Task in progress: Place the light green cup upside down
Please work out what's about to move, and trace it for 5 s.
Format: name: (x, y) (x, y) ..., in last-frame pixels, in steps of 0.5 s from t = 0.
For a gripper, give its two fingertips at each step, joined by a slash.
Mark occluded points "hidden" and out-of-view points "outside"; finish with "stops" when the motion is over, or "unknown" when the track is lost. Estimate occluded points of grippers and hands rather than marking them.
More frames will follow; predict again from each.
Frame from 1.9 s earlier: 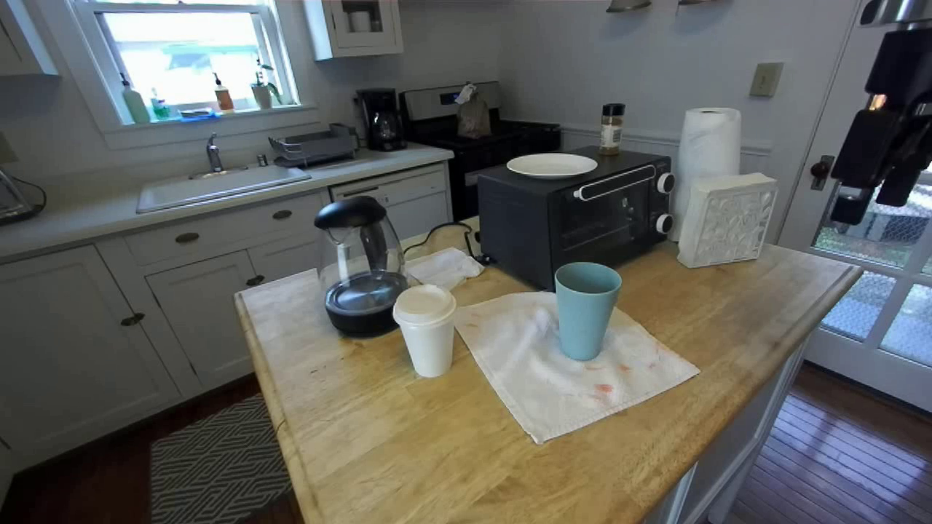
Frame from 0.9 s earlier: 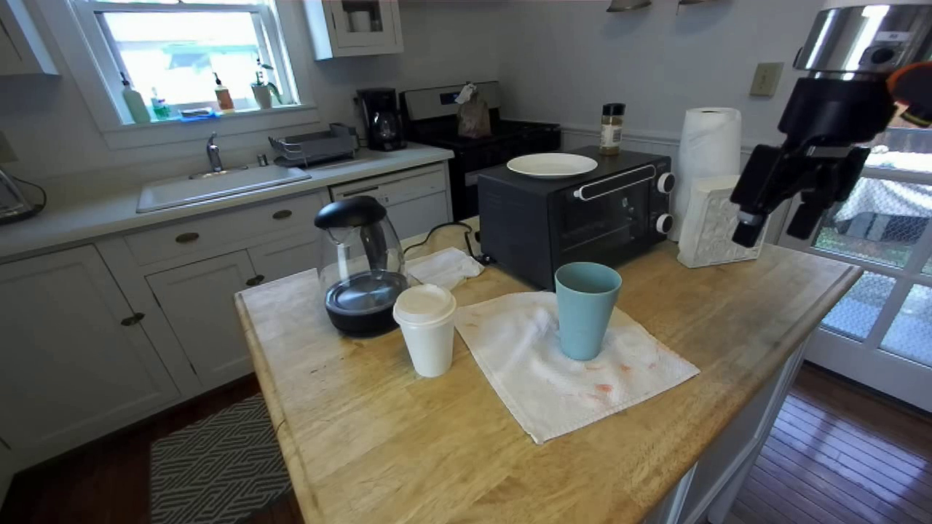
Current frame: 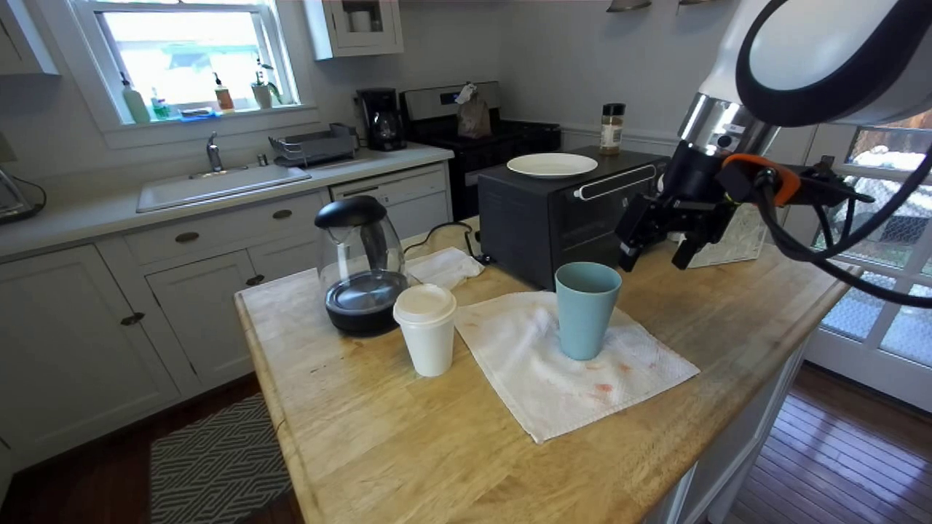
light green cup: (585, 310) (594, 308) (615, 308) (628, 310) (637, 316) (642, 321) stops
gripper: (676, 267)/(627, 269) (671, 280)/(623, 285) (688, 287)/(643, 300) (703, 293)/(656, 307) (738, 316)/(685, 324) (754, 325)/(696, 323) (752, 295)/(704, 303) (720, 247)/(689, 265) (693, 252)/(671, 276) (670, 277)/(663, 306) (644, 287)/(651, 319)

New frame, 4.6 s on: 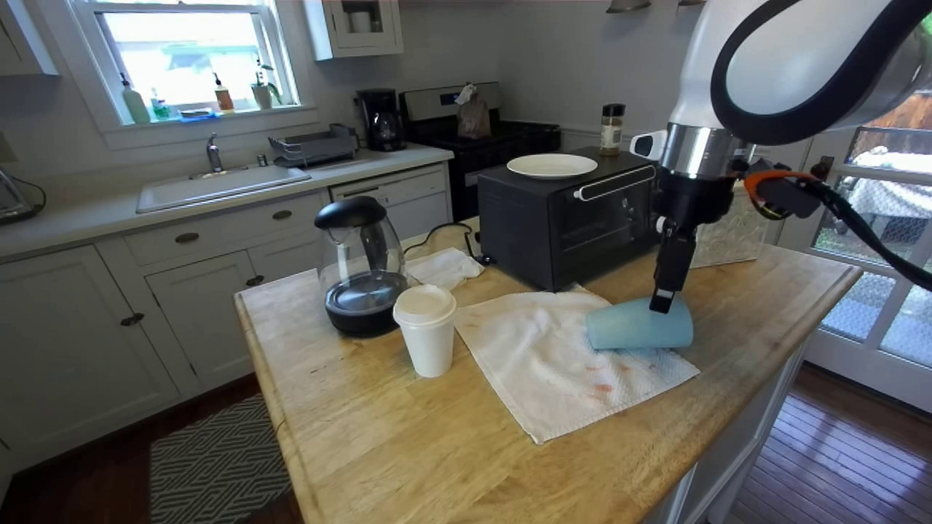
light green cup: (642, 322) (643, 325) (645, 330) (645, 330) (642, 329) (628, 309) (609, 295) (592, 296) (586, 292) (595, 279) (604, 266)
gripper: (662, 279)/(659, 309) (642, 292)/(651, 324) (641, 307)/(651, 335) (642, 305)/(655, 338) (642, 313)/(652, 342) (630, 295)/(639, 319) (611, 287)/(618, 305) (593, 291)/(595, 309) (590, 288)/(585, 308) (601, 271)/(585, 287) (618, 268)/(596, 282)

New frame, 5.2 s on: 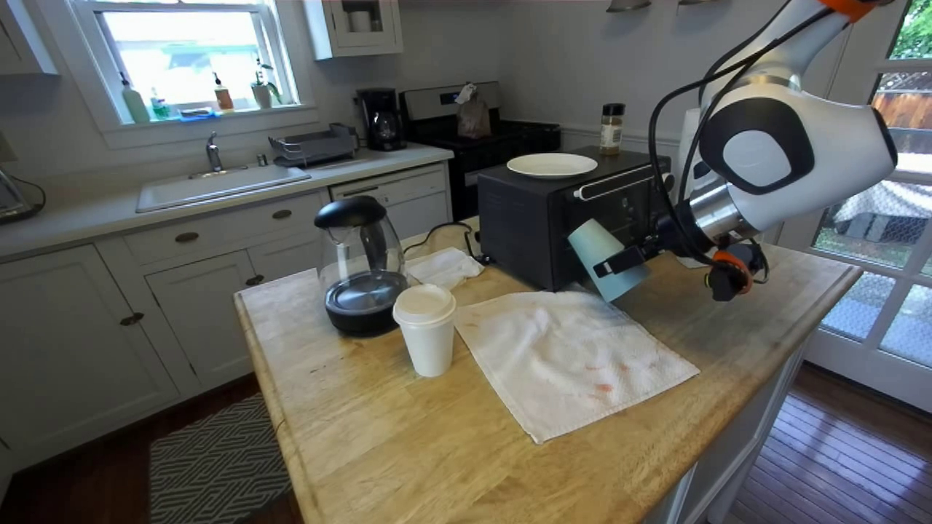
light green cup: (607, 261) (596, 276) (586, 273) (593, 258) (590, 262) (584, 270) (584, 276) (584, 282) stops
gripper: (622, 261)/(599, 275) (610, 277)/(587, 290) (596, 277)/(573, 290) (605, 259)/(581, 271) (600, 266)/(576, 276) (593, 272)/(568, 283) (592, 271)/(563, 282) (600, 287)/(569, 301) (622, 282)/(588, 298) (623, 259)/(588, 273) (633, 242)/(600, 257)

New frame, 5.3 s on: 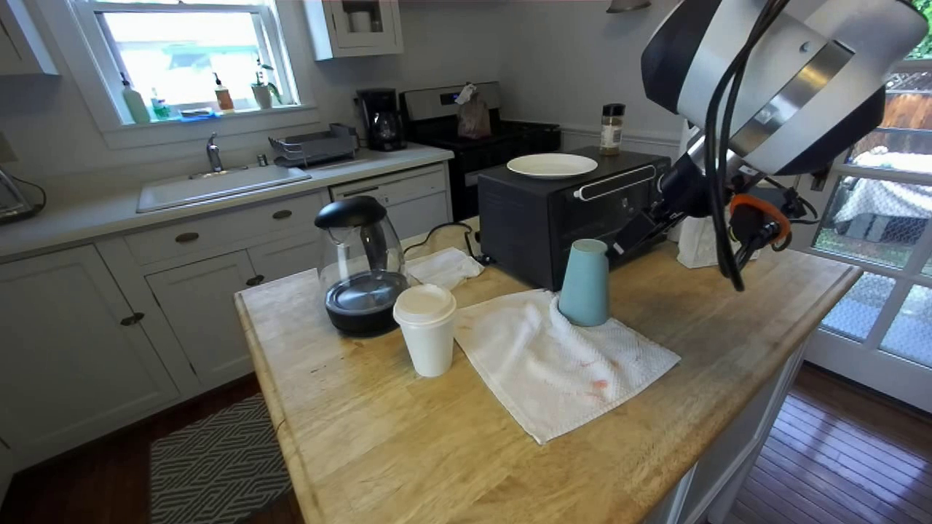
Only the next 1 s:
gripper: (643, 242)/(612, 258) (646, 232)/(620, 250) (649, 221)/(624, 235)

